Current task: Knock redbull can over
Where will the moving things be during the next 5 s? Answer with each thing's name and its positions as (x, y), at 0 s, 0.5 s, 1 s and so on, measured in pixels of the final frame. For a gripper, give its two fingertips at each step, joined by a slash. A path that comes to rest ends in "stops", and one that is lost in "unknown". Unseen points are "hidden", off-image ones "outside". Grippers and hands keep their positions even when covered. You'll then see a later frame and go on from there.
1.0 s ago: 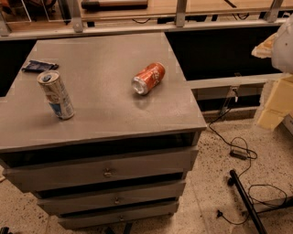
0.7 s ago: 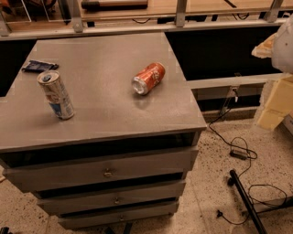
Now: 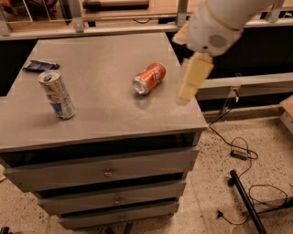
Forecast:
robot gripper: (181, 101)/(173, 40) (154, 96)/(146, 35) (133, 86)/(126, 25) (115, 74)/(110, 13) (98, 62)/(95, 1) (81, 79)/(79, 21) (65, 96)/(64, 41) (64, 99)/(66, 47) (65, 106)/(70, 58) (56, 104)/(61, 64) (47, 101)/(52, 71)

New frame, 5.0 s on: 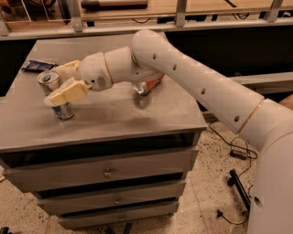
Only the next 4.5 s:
silver and blue Red Bull can: (56, 95) (56, 94) (57, 92) (62, 75) (72, 55) (83, 66) (87, 81) (86, 88) (84, 93) (84, 92)
robot gripper: (47, 101)/(52, 71) (45, 94)/(53, 73) (46, 92)/(53, 71) (49, 76)/(55, 55) (59, 57)/(61, 41) (68, 68)/(72, 53) (73, 84)/(76, 69) (71, 93)/(75, 76) (63, 102)/(71, 77) (63, 102)/(71, 77)

